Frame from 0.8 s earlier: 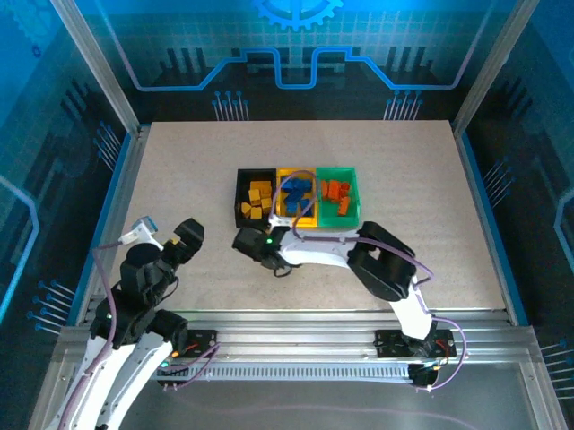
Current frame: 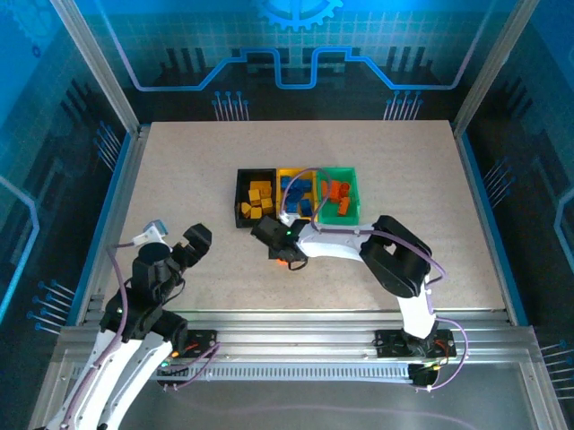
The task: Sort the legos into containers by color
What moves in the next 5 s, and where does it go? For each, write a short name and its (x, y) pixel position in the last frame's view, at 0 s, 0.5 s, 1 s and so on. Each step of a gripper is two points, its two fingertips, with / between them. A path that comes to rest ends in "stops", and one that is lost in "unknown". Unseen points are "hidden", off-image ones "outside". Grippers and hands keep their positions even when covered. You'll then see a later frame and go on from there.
orange lego brick: (283, 260) (294, 264) hidden (330, 196) (330, 199) stops
yellow lego brick: hidden hidden (273, 231) (273, 231) hidden hidden hidden hidden hidden (265, 204) (265, 204)
robot's left gripper: (183, 245)/(204, 227) (198, 245)/(220, 229) (228, 252)/(254, 244) (251, 244)/(278, 245) (260, 234)/(281, 237) (270, 231)/(281, 233) (269, 244)/(280, 245) (247, 196)/(259, 192) (237, 183)/(267, 174) (194, 183)/(227, 180) (181, 201)/(212, 199)
robot's right gripper: (279, 248)/(297, 249) (300, 254)/(310, 253) (337, 199)/(347, 200) (323, 183)/(348, 185) (329, 183)/(353, 187) (331, 182)/(355, 185) (333, 186)/(357, 190) (334, 188)/(357, 193) (338, 187)/(367, 194) (366, 196)/(396, 208) (377, 196)/(410, 204)

